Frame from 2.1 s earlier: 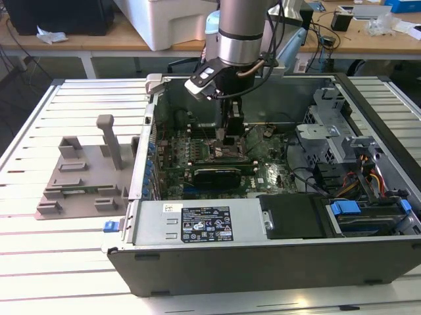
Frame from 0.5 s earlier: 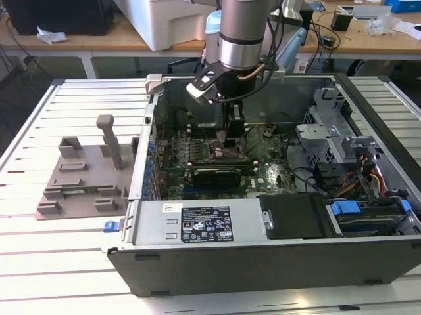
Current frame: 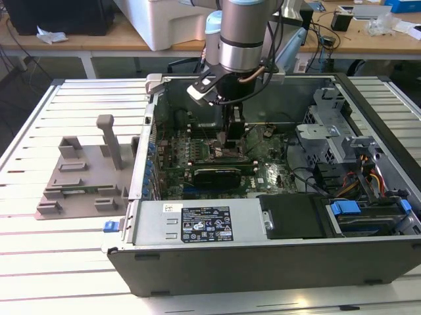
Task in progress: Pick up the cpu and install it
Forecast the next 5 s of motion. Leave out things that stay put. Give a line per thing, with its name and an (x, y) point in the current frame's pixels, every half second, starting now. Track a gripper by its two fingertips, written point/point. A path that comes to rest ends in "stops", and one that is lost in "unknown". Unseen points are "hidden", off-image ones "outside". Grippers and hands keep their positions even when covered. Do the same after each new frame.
gripper: (229, 146)/(226, 134) (229, 147)/(226, 135) (228, 149)/(226, 137) (227, 152)/(225, 139) (227, 154)/(224, 141) stops

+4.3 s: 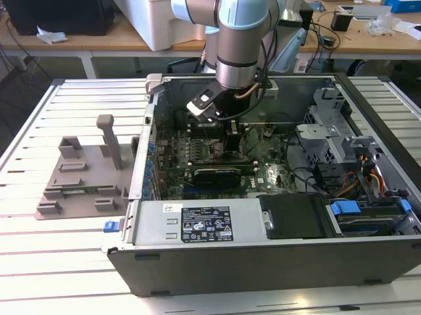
gripper: (227, 157)/(224, 142) (226, 156)/(223, 142) (225, 153)/(222, 139) (223, 146)/(223, 146) (227, 150)/(227, 149) (229, 148)/(229, 148) (229, 145)/(229, 145) (229, 141)/(229, 141) (230, 138)/(230, 138) (230, 134)/(230, 134) (230, 131)/(230, 130)

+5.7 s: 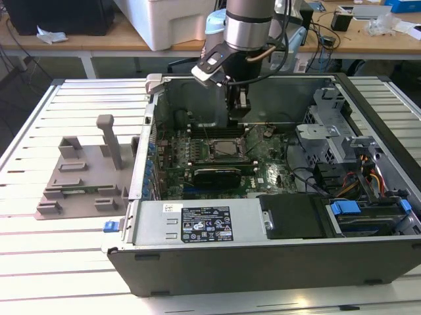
gripper: (231, 126)/(231, 126) (231, 121)/(231, 121) (232, 118)/(232, 118) (232, 114)/(232, 114) (232, 114)/(232, 113) (232, 113)/(232, 113) (232, 113)/(232, 113) (235, 113)/(235, 113) (242, 113)/(242, 113) (254, 113)/(254, 113) (261, 113)/(261, 113)

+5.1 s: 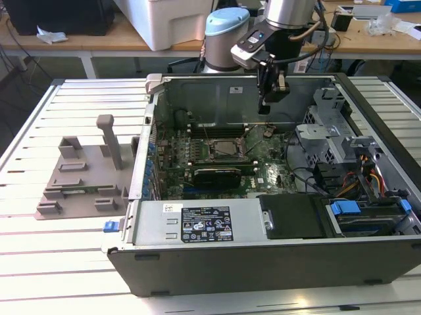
gripper: (262, 113)/(262, 112) (269, 113)/(269, 112) (272, 112)/(272, 112) (275, 112)/(275, 112) (279, 112)/(279, 112) (282, 113)/(282, 113) (281, 117)/(281, 117) (279, 122)/(279, 122) (278, 124)/(278, 123) (278, 126)/(278, 126) (277, 129)/(277, 129)

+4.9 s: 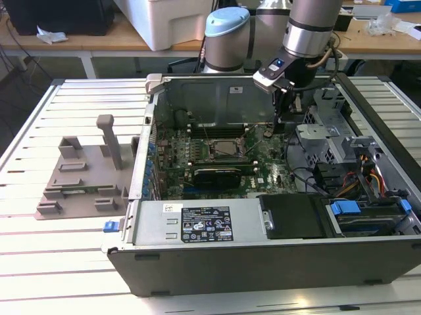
metal CPU socket load plate: (252, 139) (252, 139) (252, 139) (252, 139) (252, 139) (244, 137) (243, 137) (242, 137) (241, 137) (240, 137) (237, 139)
gripper: (277, 129)/(277, 128) (276, 131)/(276, 131) (275, 133)/(275, 133) (269, 133)/(269, 133) (264, 133)/(263, 133) (260, 133)/(260, 133) (257, 134)/(257, 133) (255, 134)/(255, 133) (253, 134)/(253, 134) (251, 134)/(251, 134) (249, 134)/(248, 134)

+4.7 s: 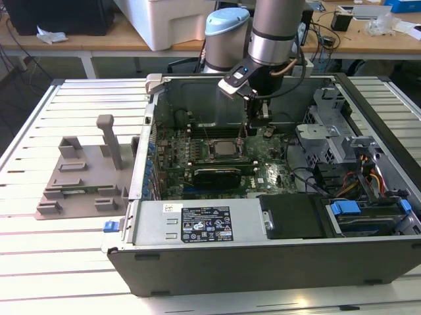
metal CPU socket load plate: (240, 137) (236, 141) (231, 144) (227, 148) stops
gripper: (250, 134)/(250, 134) (247, 134)/(247, 134) (244, 134)/(244, 134) (241, 134)/(241, 134) (239, 135)/(239, 134) (236, 135)/(236, 135) (234, 135)/(234, 135) (232, 136)/(232, 136) (230, 136)/(230, 136) (227, 137)/(227, 137) (222, 140)/(222, 140)

